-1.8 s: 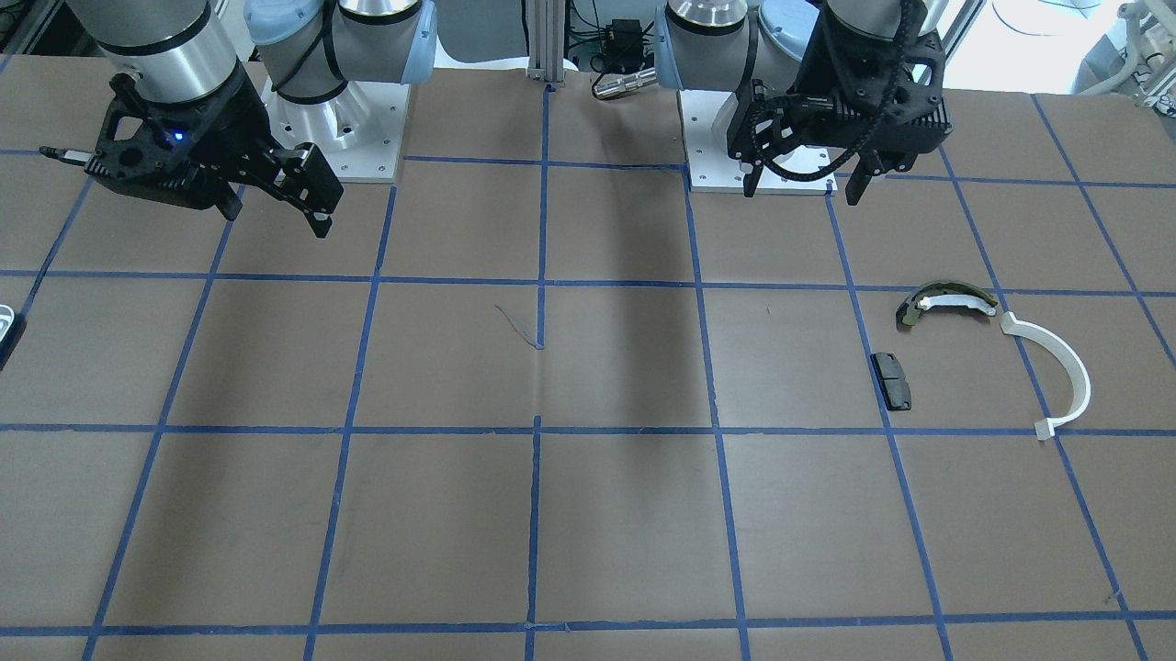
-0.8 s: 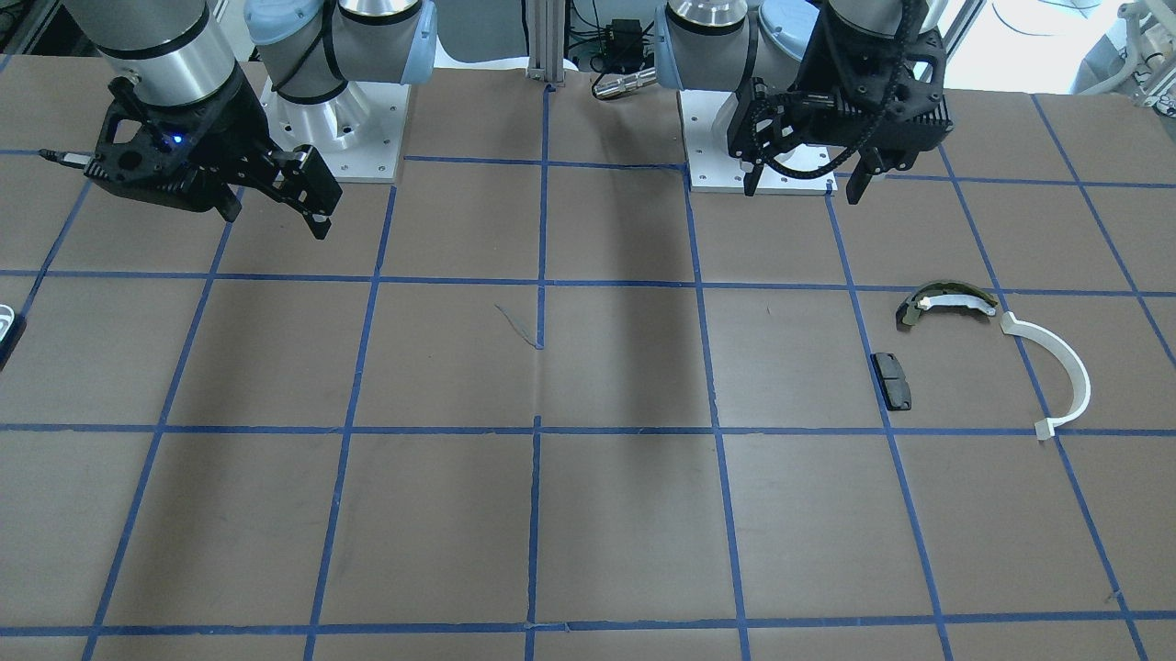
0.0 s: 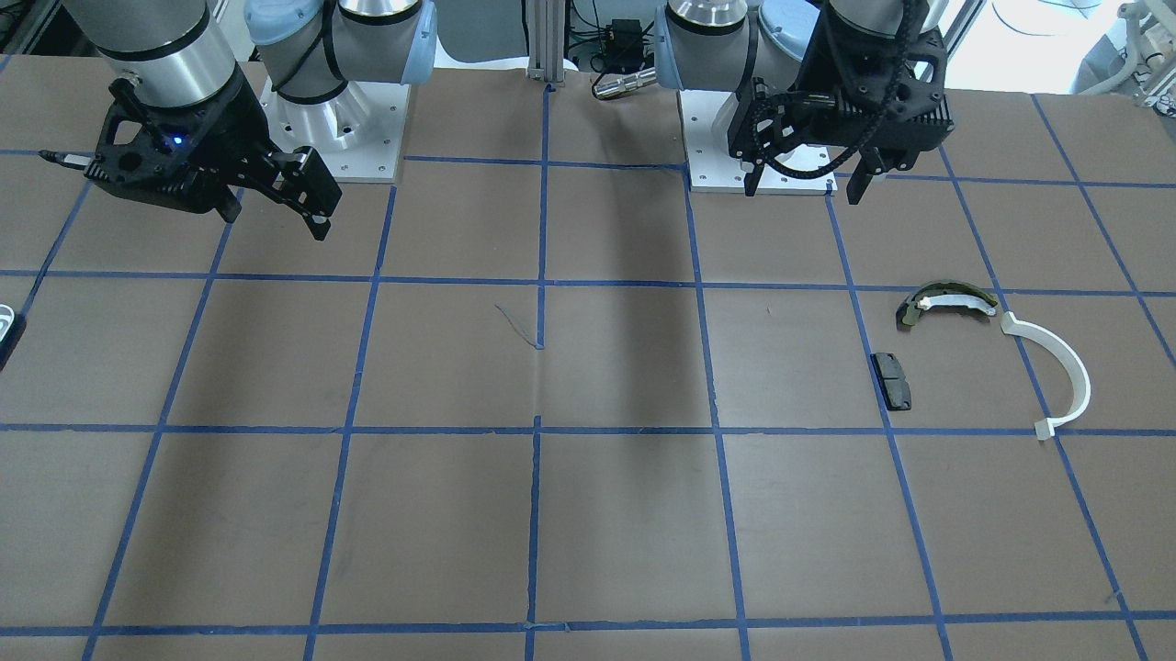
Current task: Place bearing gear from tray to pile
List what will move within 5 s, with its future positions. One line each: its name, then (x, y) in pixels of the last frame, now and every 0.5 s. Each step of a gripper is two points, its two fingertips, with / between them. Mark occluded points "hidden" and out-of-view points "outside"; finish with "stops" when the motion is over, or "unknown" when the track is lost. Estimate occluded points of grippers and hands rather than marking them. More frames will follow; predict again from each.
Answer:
robot's right gripper: (322, 233)/(240, 216) (310, 241)/(229, 223) (158, 273)/(77, 246) outside outside outside outside outside outside outside outside

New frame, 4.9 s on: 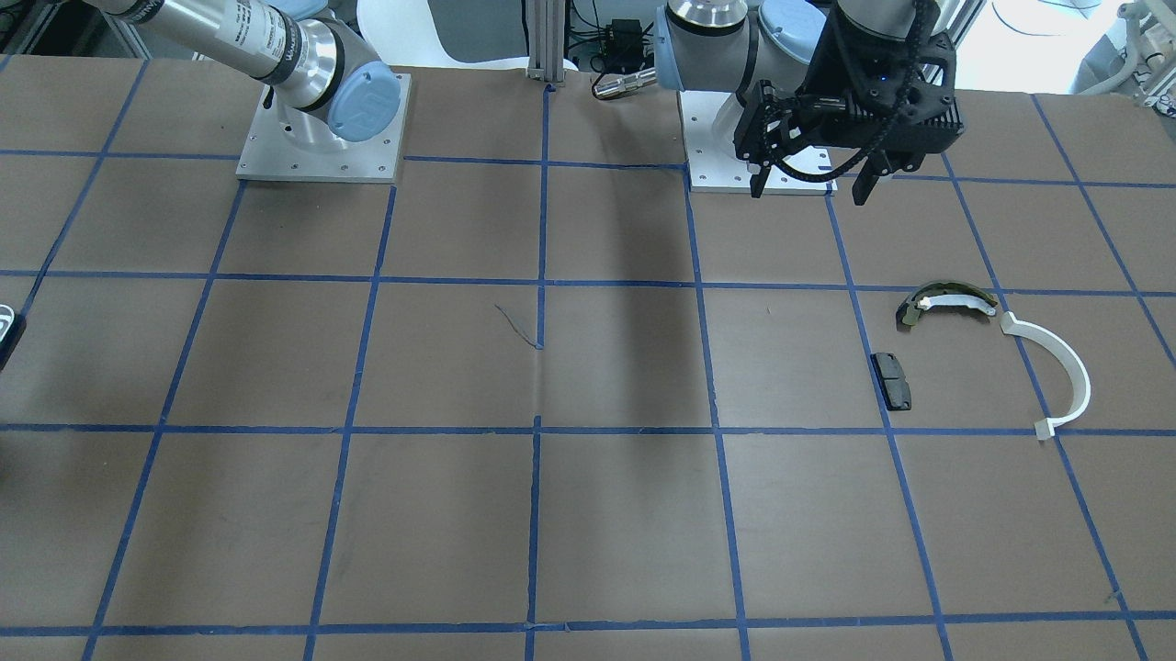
robot's left gripper: (852, 200)/(759, 192) (852, 200)/(759, 192) (851, 199)/(759, 192) (852, 199)/(759, 192) (852, 200)/(759, 192) (853, 200)/(760, 192) (854, 199)/(760, 191) (855, 200)/(761, 193) (861, 203)/(768, 196) (820, 236)/(736, 235) (696, 313)/(624, 319)
robot's right gripper: outside outside outside (21, 412)/(3, 408) (310, 424)/(293, 417) (518, 391)/(503, 385) (590, 370)/(576, 364) (599, 374)/(581, 367) (568, 413)/(508, 390) (362, 429)/(290, 413) (148, 398)/(65, 413)

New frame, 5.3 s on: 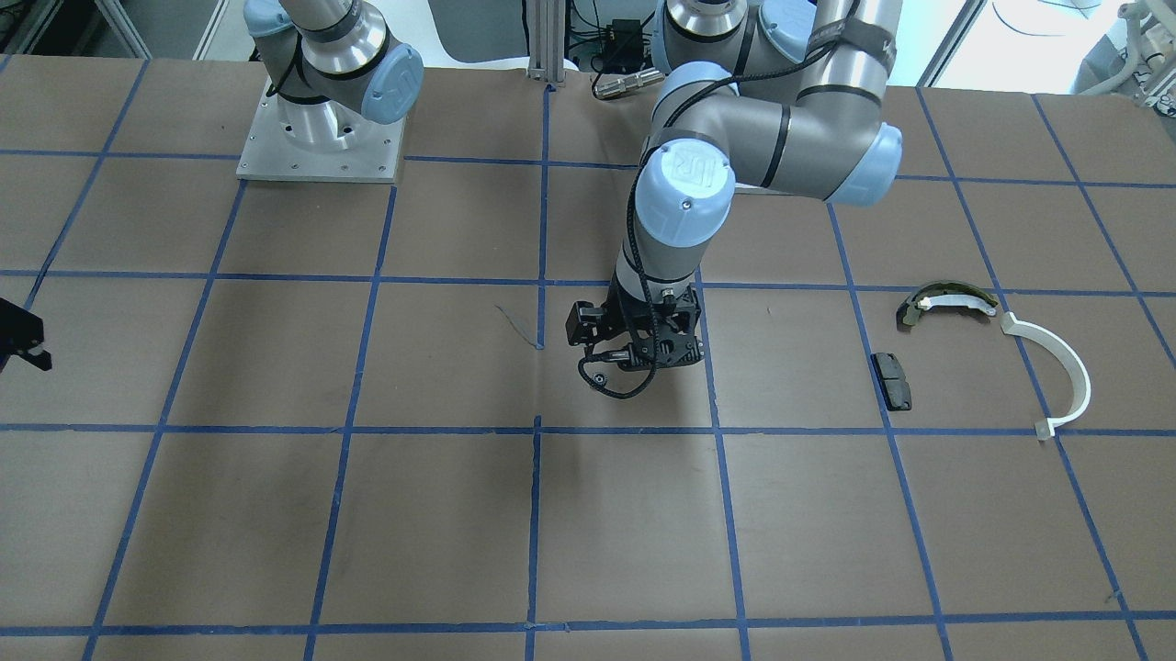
small black bearing gear: (599, 380) hidden hidden hidden hidden hidden hidden hidden hidden hidden (943, 384)
robot's left gripper: (654, 342)/(589, 349) (628, 357)/(570, 362) (624, 372)/(565, 377) (618, 379)/(569, 383) (607, 382)/(590, 384) (694, 383)/(676, 384) (868, 383)/(851, 383) (970, 384)/(953, 382) (963, 381)/(947, 379) (979, 383)/(939, 377) (1000, 375)/(936, 366)
robot's right gripper: (47, 366)/outside outside outside outside outside outside outside outside outside outside outside

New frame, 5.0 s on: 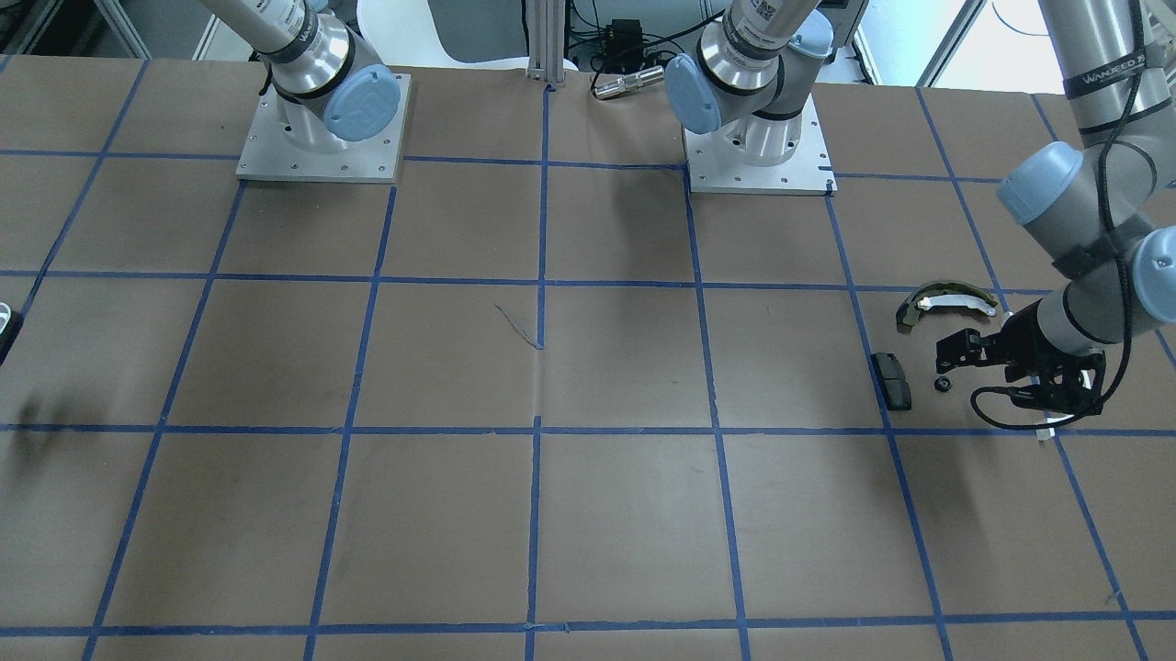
robot's left gripper: (999, 374)/(935, 365) (970, 355)/(897, 350) (923, 319)/(839, 311) (876, 261)/(784, 250) (872, 249)/(779, 238) (875, 247)/(781, 237) (868, 256)/(774, 245) (857, 266)/(765, 254) (726, 318)/(648, 315) (629, 342)/(566, 347) (611, 350)/(553, 355)
robot's right gripper: outside (105, 415)/(87, 429) (326, 422)/(307, 433) (497, 400)/(480, 410) (555, 382)/(539, 391) (583, 364)/(569, 372) (593, 358)/(560, 377) (524, 396)/(457, 420) (404, 375)/(326, 385) (318, 307)/(234, 307) (278, 268)/(193, 262)

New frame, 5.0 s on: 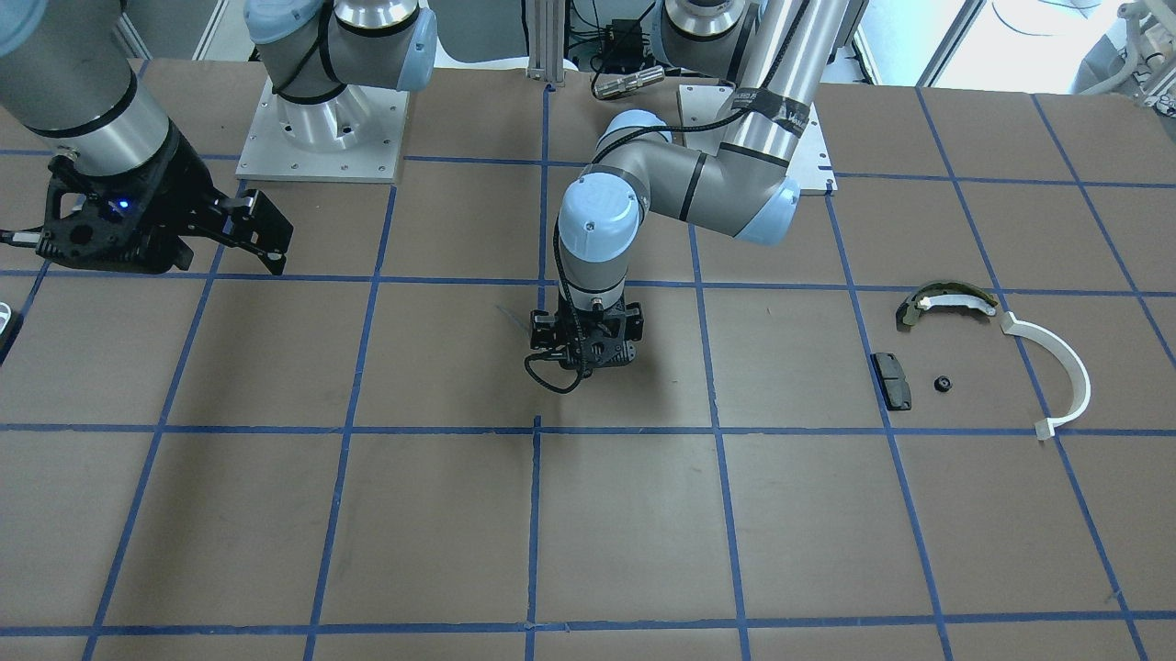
small black bearing gear: (584, 371) hidden hidden hidden hidden hidden hidden hidden (965, 375) stops
robot's left gripper: (610, 351)/(552, 355) (593, 363)/(558, 365) (591, 372)/(560, 374) (591, 375)/(575, 376) (691, 380)/(674, 381) (873, 379)/(857, 379) (970, 364)/(955, 363) (973, 370)/(958, 369) (993, 375)/(951, 372) (1011, 352)/(943, 348) (969, 292)/(885, 298)
robot's right gripper: (278, 267)/(193, 261) (276, 261)/(191, 247) (310, 257)/(223, 245) (311, 251)/(223, 241) (310, 251)/(223, 240) (309, 248)/(222, 237) (310, 237)/(222, 228) stops

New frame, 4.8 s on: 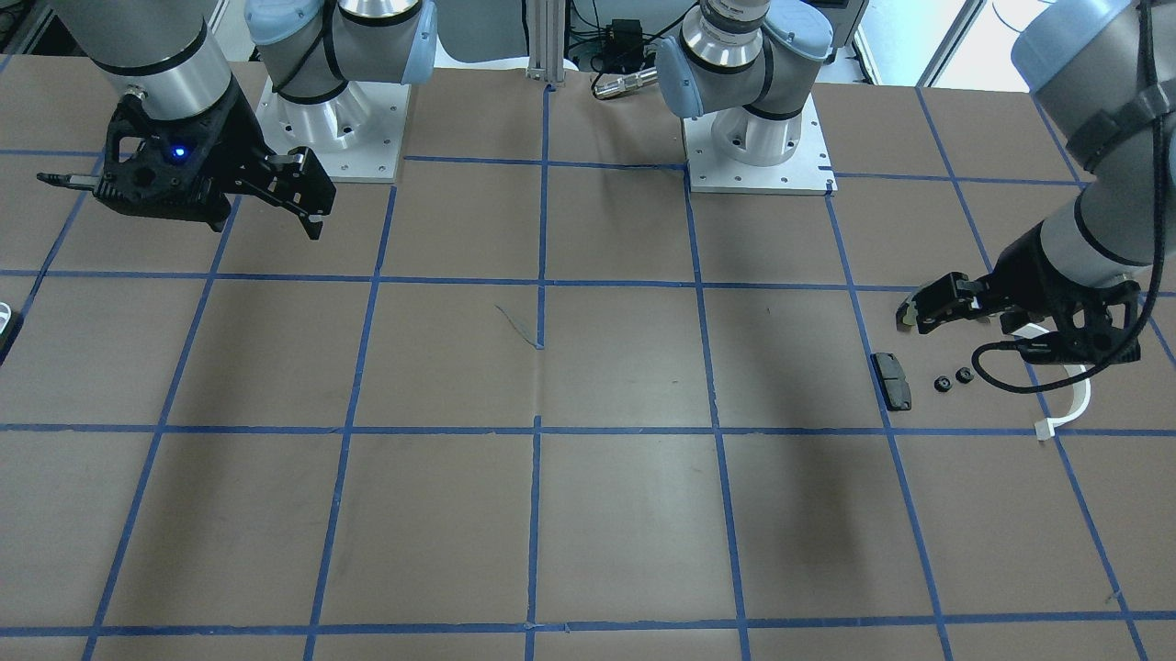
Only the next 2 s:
robot's left gripper: (998, 326)/(921, 327) (901, 253)/(812, 261) (832, 235)/(738, 231) (838, 221)/(748, 216) (837, 221)/(749, 217)

